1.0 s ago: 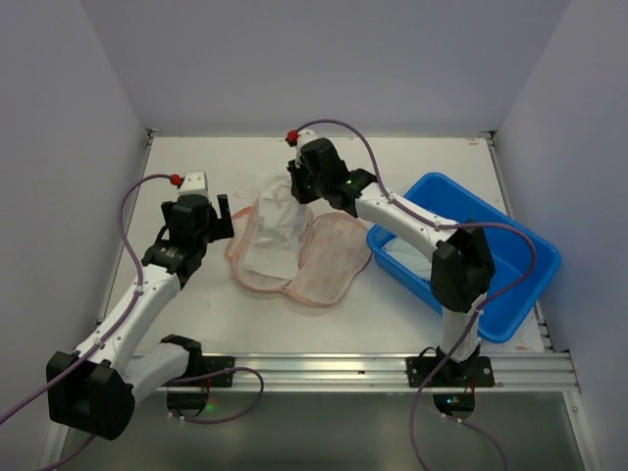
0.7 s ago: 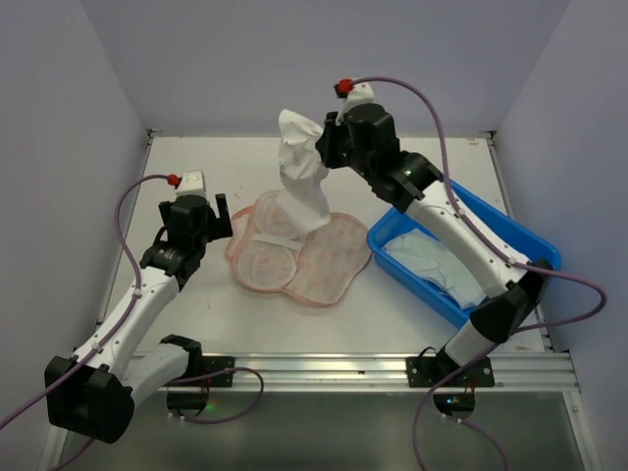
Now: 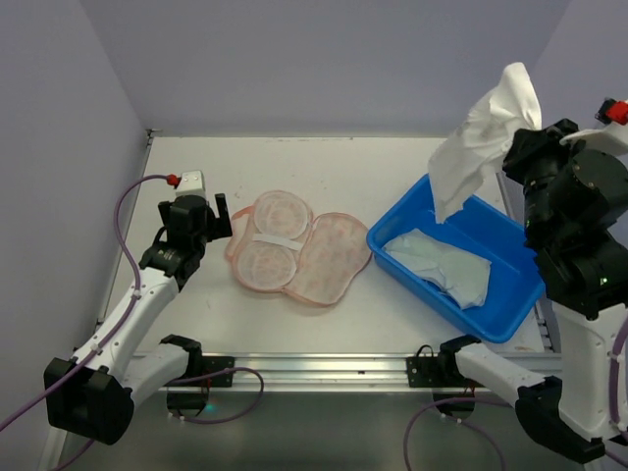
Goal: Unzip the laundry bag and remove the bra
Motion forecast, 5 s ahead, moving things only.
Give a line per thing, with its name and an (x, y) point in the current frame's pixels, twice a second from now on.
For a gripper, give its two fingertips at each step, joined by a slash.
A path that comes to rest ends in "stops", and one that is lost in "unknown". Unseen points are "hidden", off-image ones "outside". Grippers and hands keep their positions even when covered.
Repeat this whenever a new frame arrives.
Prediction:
white bra: (483, 137) (469, 195) (438, 207) (444, 247) stops
pink patterned mesh laundry bag: (297, 249) (297, 249) (297, 249) (297, 249) (297, 249) (297, 249) (297, 249) (297, 249) (293, 245) (282, 237) (268, 235)
robot's left gripper: (186, 223)/(222, 218) (186, 223)/(222, 218) (187, 223)/(223, 218) (205, 225)/(240, 224) (294, 230)/(326, 241) (337, 263)/(357, 274) (338, 276)/(353, 285) (340, 280)/(352, 288) (340, 281)/(340, 281) (307, 227)/(307, 227) (256, 221)/(256, 221)
robot's right gripper: (519, 132)/(522, 133) (483, 174)/(484, 175) (470, 204)/(472, 206) (475, 234)/(495, 266) (483, 208)/(509, 236) (474, 213)/(502, 238) (472, 214)/(500, 239) stops

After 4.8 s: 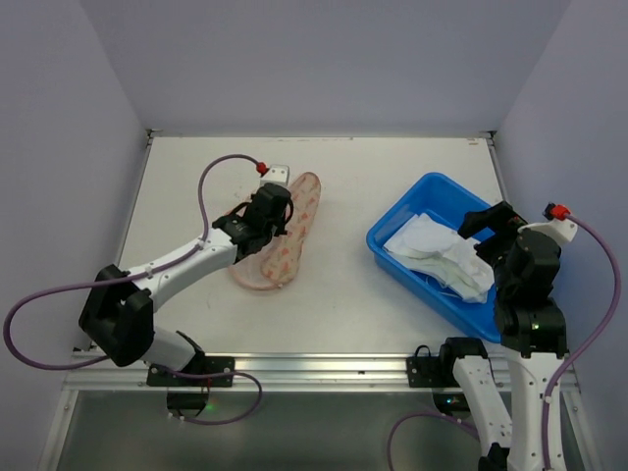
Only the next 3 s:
pink patterned mesh laundry bag: (275, 234) (261, 236) (254, 242) stops
robot's left gripper: (277, 218)/(277, 218) (244, 226)/(244, 226) (220, 236)/(233, 234) (196, 230)/(231, 222) (141, 220)/(181, 207) (120, 248)/(160, 235) (130, 252)/(170, 240)
robot's right gripper: (470, 214)/(499, 238) (467, 214)/(497, 236) (464, 215)/(495, 235) (467, 218)/(500, 236) (488, 245)/(528, 252) (495, 279)/(538, 282) (487, 278)/(529, 282)

